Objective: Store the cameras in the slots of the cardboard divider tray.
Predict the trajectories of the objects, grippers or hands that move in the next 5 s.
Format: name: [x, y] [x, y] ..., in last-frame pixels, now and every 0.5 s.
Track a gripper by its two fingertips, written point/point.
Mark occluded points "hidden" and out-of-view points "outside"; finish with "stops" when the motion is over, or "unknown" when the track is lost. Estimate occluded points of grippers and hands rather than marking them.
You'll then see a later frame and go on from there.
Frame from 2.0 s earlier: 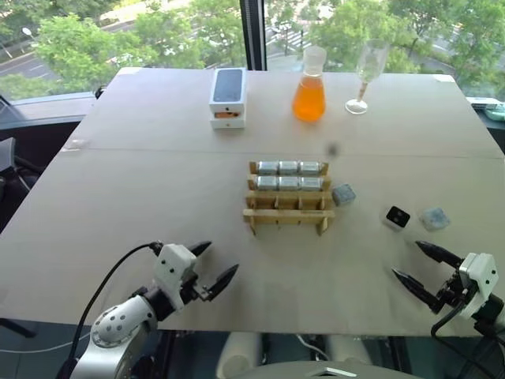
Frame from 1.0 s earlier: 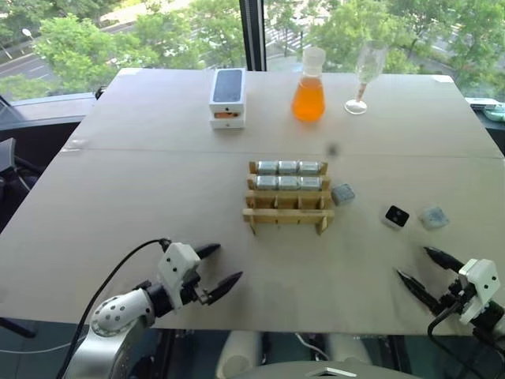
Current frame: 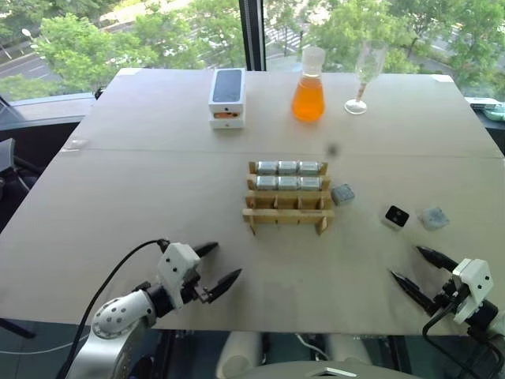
silver wrapped cube camera: [434, 219] [434, 219] [434, 219] [434, 219] [434, 219] [434, 219] [434, 219] [433, 217] [384, 187] [313, 186] [280, 206]
left gripper: [219, 242]/[241, 268] [219, 243]/[242, 269] [220, 243]/[244, 269] [222, 244]/[245, 271] [225, 238]/[247, 266] [248, 211]/[262, 251] [263, 191]/[273, 237] [266, 190]/[275, 236] [251, 187]/[263, 229] [246, 183]/[259, 222] [267, 181]/[282, 208]
right gripper: [416, 246]/[390, 271] [416, 246]/[390, 271] [417, 247]/[390, 272] [417, 247]/[391, 271] [421, 247]/[392, 269] [446, 232]/[414, 245] [445, 214]/[413, 226] [442, 215]/[418, 224] [389, 178]/[378, 200] [312, 172]/[316, 198] [277, 194]/[284, 210]

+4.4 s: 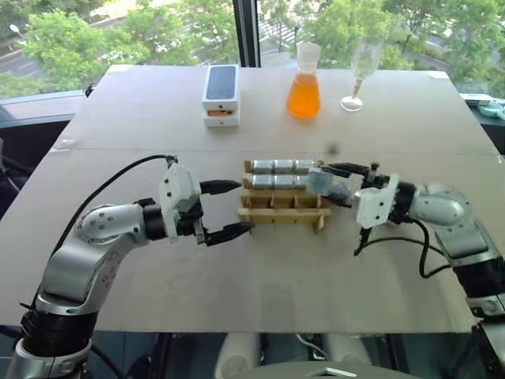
silver wrapped cube camera: [320, 182] [287, 202] [279, 204] [280, 205] [266, 190] [262, 186] [264, 192] stops
left gripper: [241, 184]/[255, 225] [262, 181]/[277, 211] [272, 188]/[282, 219] [276, 196]/[281, 215] [264, 184]/[267, 197] [262, 180]/[264, 193] [262, 184]/[264, 198] [258, 185]/[261, 200] [257, 189]/[262, 206] [248, 196]/[252, 224] [239, 204]/[243, 242]
right gripper: [320, 167]/[322, 196] [284, 190]/[290, 208] [276, 191]/[284, 207] [274, 190]/[284, 214] [314, 189]/[308, 222] [370, 216]/[355, 257] [387, 233]/[373, 278] [384, 231]/[369, 277] [385, 226]/[370, 270] [398, 215]/[378, 248] [411, 204]/[386, 225]

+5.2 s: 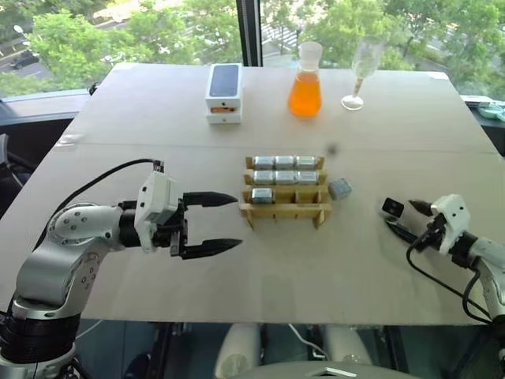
black-faced cube camera: [392, 209] [367, 197] [341, 184] [308, 200] [300, 204] [299, 195] [297, 186] [293, 185] [290, 188] [287, 191] [286, 192]
left gripper: [238, 200]/[242, 241] [255, 183]/[261, 220] [272, 166]/[280, 199] [295, 177]/[301, 206] [297, 186]/[305, 211] [298, 188]/[306, 202] [298, 179]/[309, 192] [293, 176]/[302, 194] [289, 176]/[294, 201] [286, 177]/[287, 209] [287, 179]/[288, 204]
right gripper: [408, 201]/[384, 220] [374, 184]/[360, 208] [339, 168]/[336, 196] [301, 188]/[309, 205] [292, 193]/[303, 209] [322, 208]/[323, 232] [359, 227]/[347, 262] [371, 244]/[356, 282] [372, 238]/[357, 277] [374, 232]/[357, 272] [373, 229]/[356, 269]

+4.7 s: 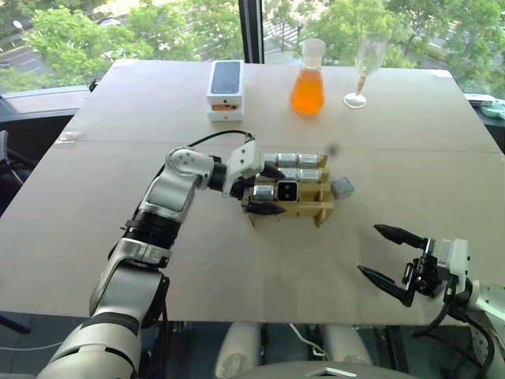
silver wrapped cube camera: [264, 193] [263, 195] [263, 197] [264, 199] [263, 199] [262, 199] [261, 199] [259, 199] [258, 199] [255, 198] [249, 196]
black-faced cube camera: [286, 191] [286, 193] [287, 194] [287, 195] [286, 194] [285, 195] [285, 196] [282, 196] [281, 196] [278, 195] [271, 190]
cardboard divider tray: [287, 189] [287, 190] [287, 192] [287, 193] [286, 193] [285, 193] [284, 193] [282, 193] [281, 194] [278, 194] [275, 193]
left gripper: [286, 177]/[286, 210] [287, 180]/[289, 200] [289, 183]/[292, 192] [288, 184]/[291, 192] [283, 184]/[288, 198] [283, 184]/[288, 195] [273, 185]/[275, 190] [242, 186]/[243, 190] [218, 193]/[219, 197] [215, 197]/[216, 201] [221, 201]/[223, 205]
right gripper: [373, 226]/[357, 265] [372, 231]/[356, 271] [372, 233]/[356, 274] [373, 230]/[356, 271] [373, 231]/[356, 271] [373, 232]/[355, 271] [357, 217]/[339, 254] [318, 183]/[300, 215] [294, 184]/[278, 210] [285, 185]/[271, 205] [274, 185]/[267, 196]

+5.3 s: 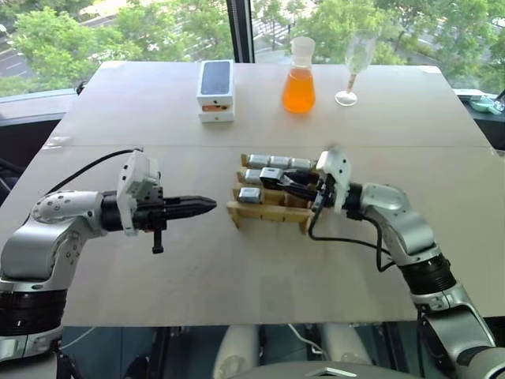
black-faced cube camera: [271, 178] [270, 195] [275, 200] stops
silver wrapped cube camera: hidden hidden hidden hidden hidden [340, 186] [346, 182] [313, 194] [307, 195] [301, 197] [298, 198]
left gripper: [215, 201]/[217, 205] [201, 193]/[202, 197] [202, 201]/[203, 205] [214, 191]/[215, 196] [226, 182]/[227, 187] [235, 177]/[235, 181] [250, 175]/[251, 179] [296, 174]/[297, 182] [299, 174]/[301, 201] [299, 179]/[300, 203] [295, 185]/[299, 200]
right gripper: [279, 173]/[271, 183] [277, 187]/[271, 201] [286, 185]/[276, 212] [307, 182]/[293, 206] [329, 180]/[309, 200] [347, 176]/[325, 192] [350, 173]/[338, 188] [311, 180]/[312, 205] [304, 181]/[307, 205] [300, 181]/[300, 210] [301, 177]/[296, 213]

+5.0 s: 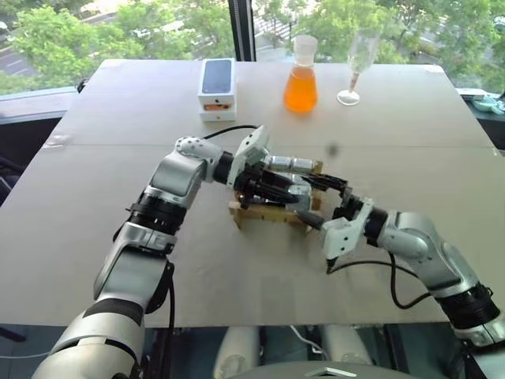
silver wrapped cube camera: [298, 198] [310, 197] [306, 196] [302, 195] [300, 192] [303, 185] [305, 177] [305, 183] [304, 187] [303, 190] [302, 191]
left gripper: [295, 185]/[299, 200] [308, 185]/[310, 201] [305, 183]/[306, 199] [301, 182]/[303, 198] [299, 181]/[300, 196] [301, 174]/[304, 189] [301, 165]/[305, 181] [301, 171]/[305, 186] [301, 176]/[305, 190] [302, 176]/[303, 198] [267, 185]/[273, 211]
right gripper: [301, 177]/[296, 213] [369, 230]/[346, 263] [383, 242]/[362, 279] [384, 240]/[362, 276] [383, 234]/[360, 269] [383, 233]/[360, 267] [382, 235]/[359, 269] [382, 235]/[359, 271] [383, 237]/[359, 271] [383, 238]/[360, 272] [386, 238]/[363, 272]

